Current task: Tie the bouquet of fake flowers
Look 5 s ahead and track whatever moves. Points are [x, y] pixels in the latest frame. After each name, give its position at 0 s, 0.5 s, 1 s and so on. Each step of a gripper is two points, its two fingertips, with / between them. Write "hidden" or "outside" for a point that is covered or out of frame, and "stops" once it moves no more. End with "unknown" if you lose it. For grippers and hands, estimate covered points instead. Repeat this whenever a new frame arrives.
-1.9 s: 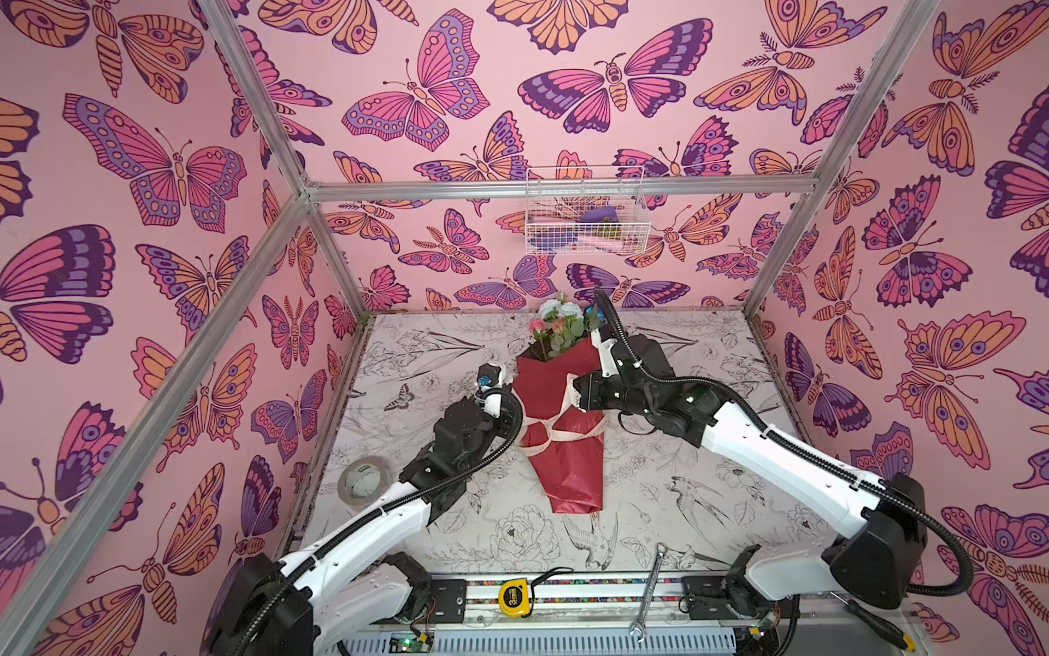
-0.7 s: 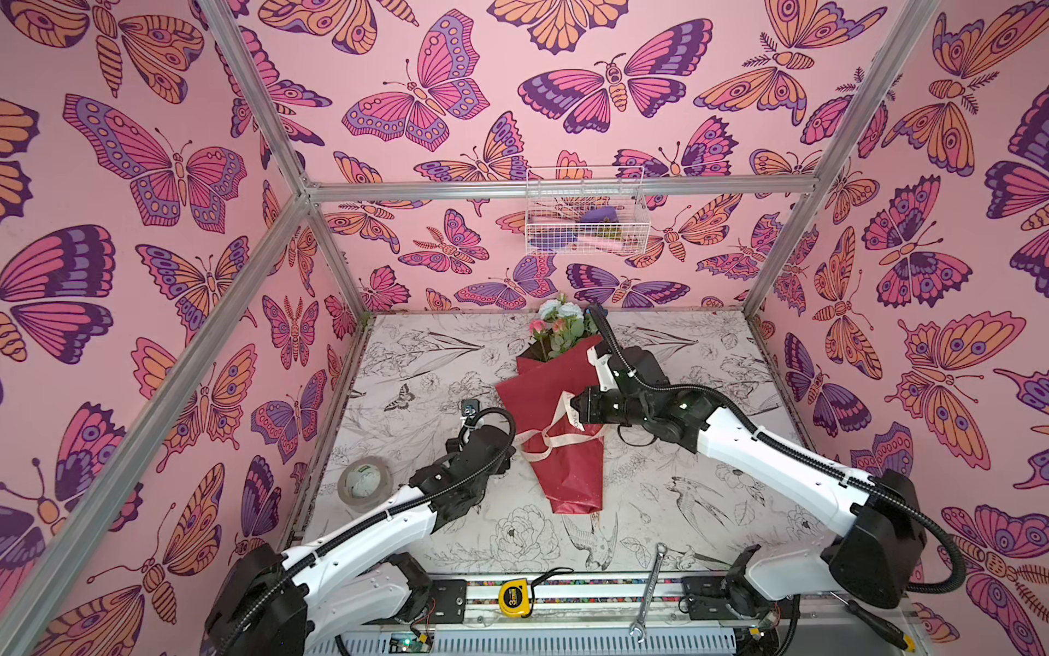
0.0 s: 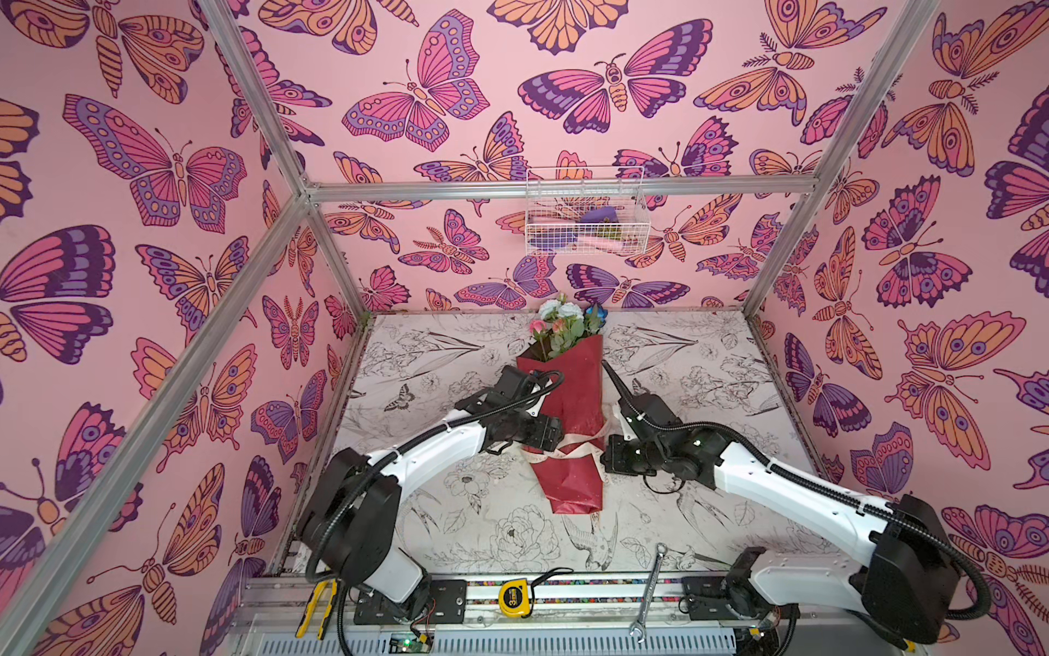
cream ribbon: [554, 449] [536, 453] [533, 454] stops
robot's left gripper: [533, 427]/[564, 436] [540, 433]/[562, 445] [547, 439]/[566, 451] [557, 447]/[558, 448] [560, 435]/[561, 436] [566, 426]/[567, 426] [570, 417]/[571, 418] [574, 417]/[575, 417] stops
robot's right gripper: [600, 458]/[601, 458] [600, 469]/[601, 469] [600, 475]/[600, 475] [594, 468]/[594, 468] [592, 455]/[593, 456] [579, 431]/[579, 431] [568, 400]/[568, 400] [571, 423]/[578, 424] [581, 423]/[590, 425] [591, 440]/[595, 441] [564, 429]/[567, 430]

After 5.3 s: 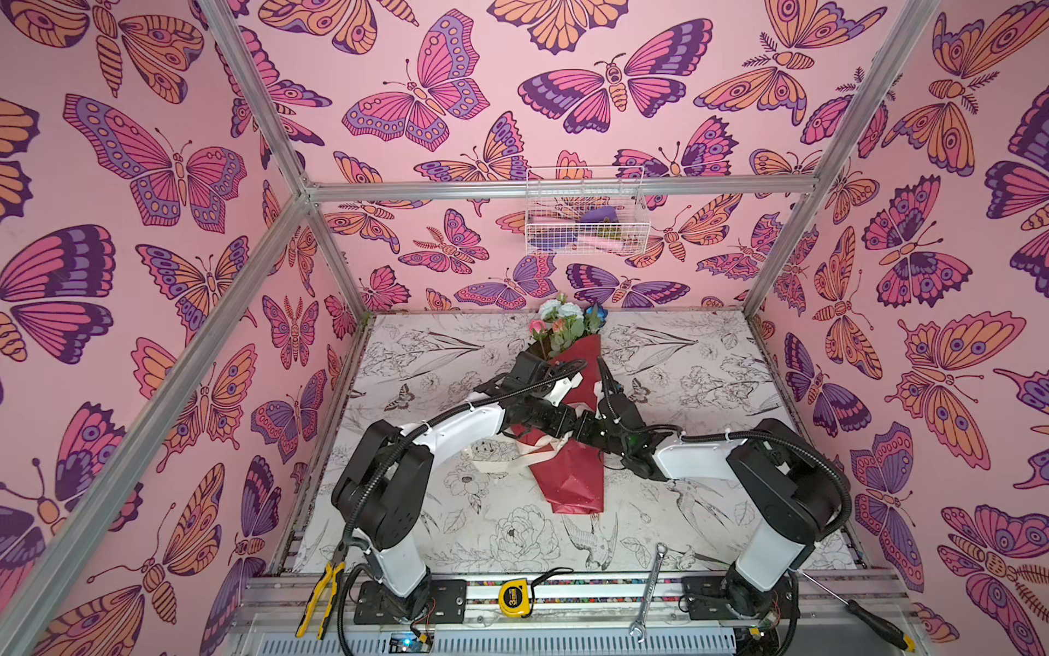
cream ribbon: [524, 453] [527, 454] [529, 454] [529, 456] [525, 457] [524, 456] [526, 454] [529, 446] [531, 439] [533, 436] [538, 430]
robot's left gripper: [578, 426]/[579, 426] [578, 435]/[579, 436] [568, 441]/[590, 451] [505, 439]/[532, 437] [460, 448]/[485, 438] [459, 454]/[480, 443] [465, 454]/[479, 447] [473, 451]/[473, 450] [471, 450]/[482, 444] [469, 446]/[486, 437] [481, 441]/[482, 441]
robot's right gripper: [567, 418]/[570, 419] [594, 431]/[598, 432] [631, 426]/[637, 428] [581, 421]/[595, 421] [541, 433]/[556, 430] [531, 435]/[544, 432] [531, 434]/[536, 433] [537, 408]/[537, 408] [536, 384]/[537, 384] [531, 380]/[531, 380] [532, 362]/[532, 362]

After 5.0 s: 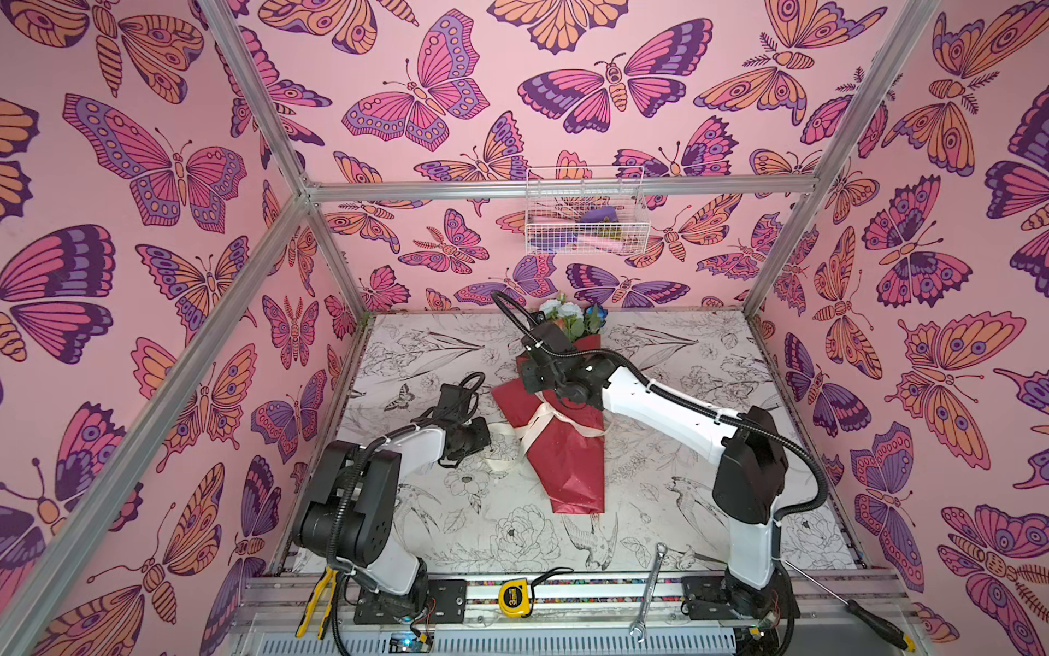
bouquet in red wrapping paper: [562, 403] [562, 403] [563, 403] [566, 403] [568, 403] [570, 403] [568, 403] [582, 410] [602, 415] stops
cream ribbon: [538, 430] [539, 425] [550, 419] [557, 417] [562, 416] [566, 413] [566, 410] [567, 421] [568, 433] stops
robot's left gripper: [481, 441]/[482, 441] [471, 434]/[472, 434] [446, 425]/[447, 425] [438, 427]/[438, 426] [424, 426]/[425, 426] [400, 426]/[400, 425] [379, 422]/[380, 421] [367, 434]/[368, 434] [342, 442]/[343, 442] [398, 420]/[407, 403] [500, 420]/[527, 404]
robot's right gripper: [532, 362]/[532, 362] [594, 343]/[594, 343] [653, 374]/[653, 374] [690, 388]/[690, 388] [715, 407]/[715, 407] [738, 400]/[738, 400] [757, 392]/[757, 392] [779, 408]/[779, 408] [803, 424]/[804, 424] [765, 406]/[786, 424] [699, 413]/[720, 425]

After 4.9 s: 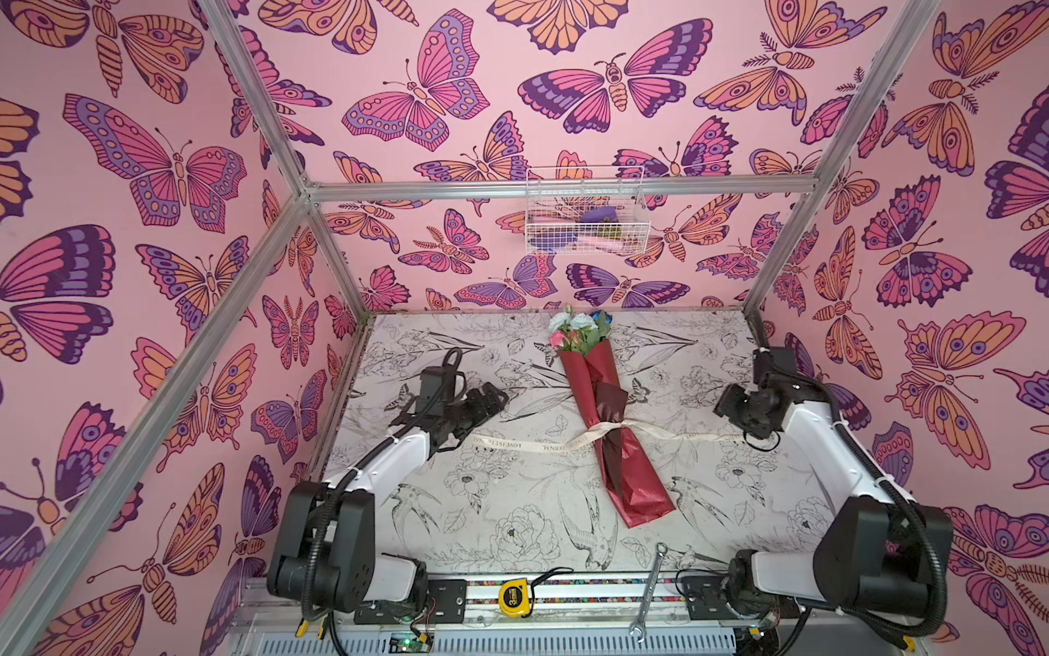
bouquet in red wrapping paper: [610, 417] [610, 417] [603, 417] [595, 418] stops
robot's left gripper: [480, 417]/[506, 397] [554, 417]/[576, 419] [557, 419]/[576, 437] [554, 422]/[566, 442] [559, 432]/[571, 450] [555, 440]/[556, 440] [557, 435]/[558, 435] [561, 433]/[562, 433] [565, 431]/[566, 432] [562, 436]/[562, 437] [554, 433]/[555, 433]
robot's right gripper: [719, 406]/[741, 420] [664, 462]/[678, 471] [639, 480]/[649, 485] [641, 448]/[653, 453] [666, 424]/[680, 431] [671, 425]/[684, 431] [655, 431]/[668, 436] [615, 425]/[632, 437] [602, 413]/[612, 430] [615, 414]/[619, 423] [632, 418]/[632, 418]

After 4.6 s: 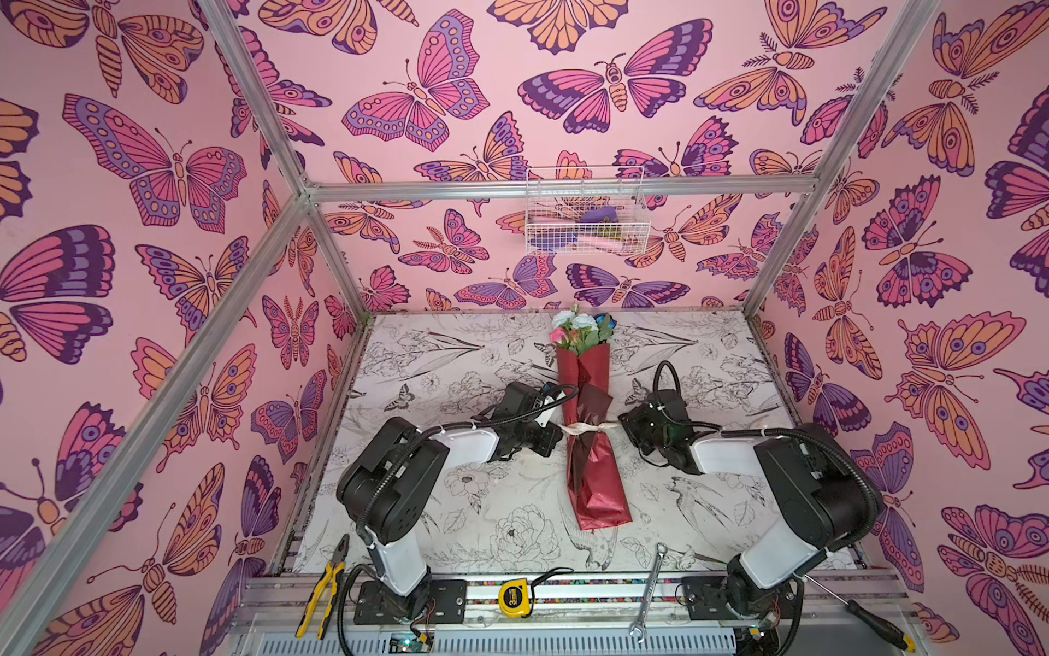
cream ribbon: [577, 430] [580, 430] [583, 430] [585, 430] [585, 428] [594, 428] [606, 430] [606, 429] [606, 428] [601, 410] [577, 412]
robot's left gripper: [561, 436]/[562, 436] [550, 433]/[550, 433] [544, 433]/[545, 433] [556, 425]/[556, 425] [572, 411]/[573, 411] [586, 410]/[586, 410] [592, 411]/[592, 411] [594, 411]/[594, 411] [596, 413]/[596, 413] [597, 417]/[597, 418] [595, 425]/[596, 425]
robot's right gripper: [620, 414]/[624, 421] [632, 418]/[633, 418] [644, 423]/[645, 423] [639, 424]/[650, 434] [611, 419]/[623, 421] [698, 416]/[717, 431] [728, 428]/[750, 446] [714, 427]/[730, 440] [701, 406]/[701, 407] [625, 332]/[625, 332] [534, 344]/[534, 344]

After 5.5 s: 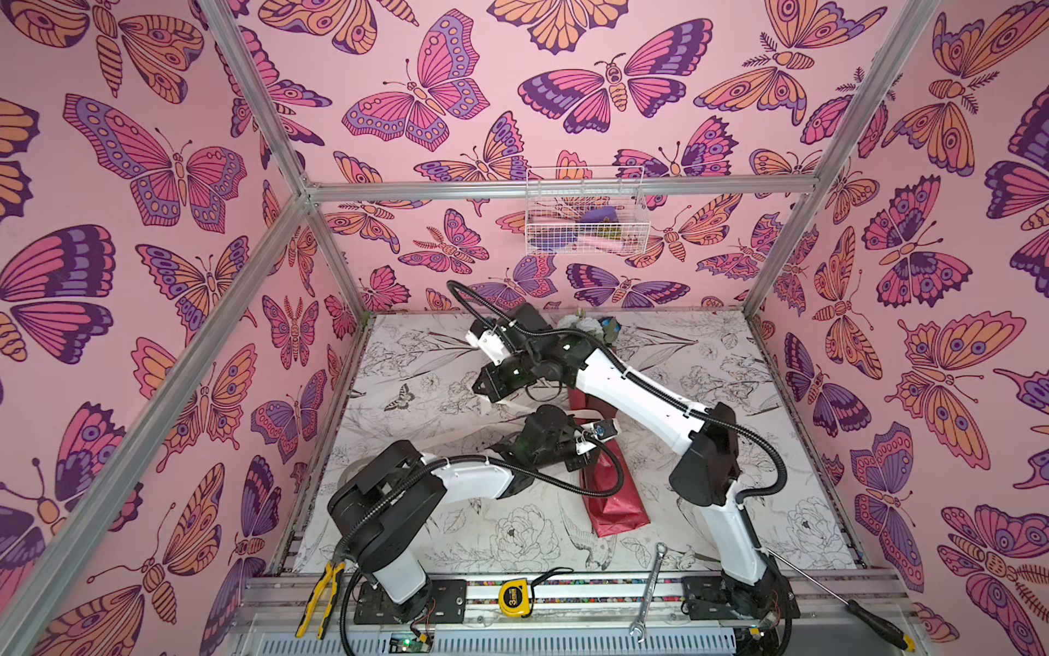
cream ribbon: [539, 423] [524, 433] [523, 439] [520, 444] [518, 451] stops
robot's left gripper: [605, 432]/[605, 433] [605, 451]/[605, 452] [607, 454]/[607, 455] [602, 441]/[603, 442] [602, 421]/[603, 421] [602, 427]/[603, 428] [602, 428]/[603, 429] [595, 420]/[602, 433] [587, 424]/[598, 442] [589, 431]/[589, 432] [596, 418]/[597, 419]
robot's right gripper: [471, 388]/[472, 388] [465, 421]/[466, 421] [473, 432]/[485, 423] [590, 365]/[605, 365] [629, 421]/[643, 420] [603, 438]/[616, 434] [603, 432]/[605, 431] [605, 425]/[606, 424] [605, 423]/[605, 423] [604, 424]/[604, 424] [614, 423]/[624, 421]

